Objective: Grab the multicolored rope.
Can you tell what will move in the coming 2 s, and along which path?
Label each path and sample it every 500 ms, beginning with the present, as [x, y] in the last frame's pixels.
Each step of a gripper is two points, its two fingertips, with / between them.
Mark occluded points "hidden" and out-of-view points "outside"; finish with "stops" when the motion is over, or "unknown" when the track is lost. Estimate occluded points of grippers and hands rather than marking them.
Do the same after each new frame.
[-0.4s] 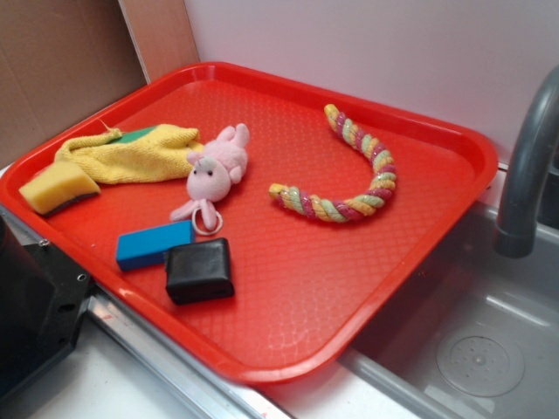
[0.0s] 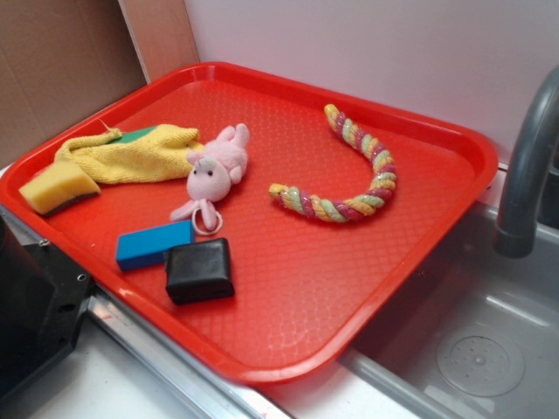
robot's right gripper: outside [156, 83]/[224, 99] [305, 150]/[374, 161] [366, 170]/[430, 188] [345, 188]/[396, 210]

